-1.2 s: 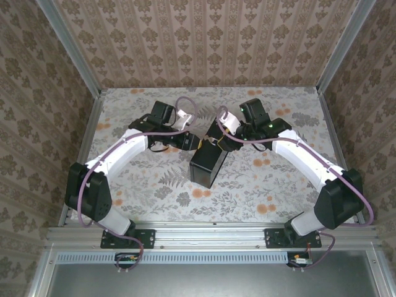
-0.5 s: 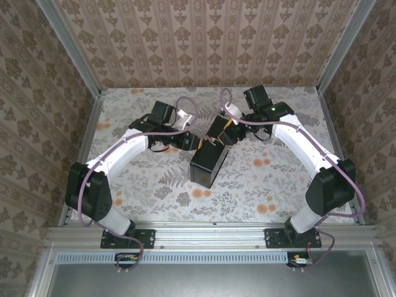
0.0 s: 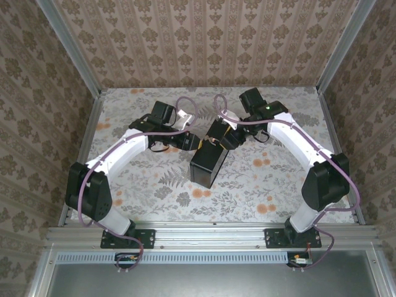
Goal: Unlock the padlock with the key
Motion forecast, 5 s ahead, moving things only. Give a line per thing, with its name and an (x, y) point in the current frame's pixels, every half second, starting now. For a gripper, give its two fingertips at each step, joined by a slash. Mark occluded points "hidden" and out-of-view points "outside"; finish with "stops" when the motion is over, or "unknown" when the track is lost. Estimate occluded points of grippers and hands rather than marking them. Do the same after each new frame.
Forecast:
black tin box with Starry Night lid: (211, 152) (211, 152) (211, 152) (211, 152) (212, 150) (214, 145) (216, 141) (220, 139) stops
small black padlock: (216, 142) (216, 142) (216, 142) (216, 142) (217, 140) (218, 135) (220, 130) (223, 128) (225, 125) stops
small silver keys on ring: (213, 143) (213, 143) (214, 144) (215, 144) hidden hidden hidden hidden (228, 132) (227, 132) hidden
robot's left gripper: (197, 144)/(201, 145) (197, 144)/(201, 145) (197, 144)/(201, 145) (198, 144)/(202, 145) (199, 142)/(203, 142) (201, 143)/(205, 143) (205, 141)/(209, 141) (210, 140)/(214, 140) (210, 140)/(214, 139) (206, 138)/(210, 137) (206, 138)/(210, 137)
robot's right gripper: (221, 145)/(225, 138) (221, 145)/(224, 138) (220, 144)/(223, 138) (221, 144)/(225, 140) (221, 142)/(226, 139) (224, 134)/(229, 130) (225, 132)/(230, 131) (221, 126)/(226, 127) (231, 119)/(232, 119) (237, 116)/(246, 117) (222, 124)/(231, 122)

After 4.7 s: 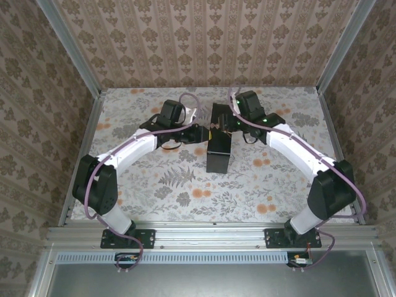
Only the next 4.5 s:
black tin box with Starry Night lid: (220, 137) (220, 137) (220, 137) (220, 137) (223, 136) (228, 149) stops
small black padlock: (223, 124) (224, 124) (224, 124) hidden hidden (259, 146) (263, 148) (268, 149) hidden hidden
small silver keys on ring: (226, 132) hidden hidden hidden hidden (258, 153) (263, 154) (268, 155) stops
robot's left gripper: (206, 138)/(210, 137) (206, 138)/(210, 137) (206, 137)/(210, 137) (205, 137)/(210, 136) (205, 137)/(209, 136) (205, 135)/(210, 134) (192, 133)/(197, 132) (161, 129)/(177, 126) (120, 148)/(141, 146) (124, 142)/(145, 143)
robot's right gripper: (223, 120)/(233, 119) (224, 123)/(230, 122) (223, 123)/(232, 121) (225, 123)/(234, 120) (237, 119)/(241, 118) (258, 141)/(263, 142) (266, 141)/(271, 143) (264, 139)/(283, 144) (272, 144)/(293, 147) (266, 139)/(287, 140)

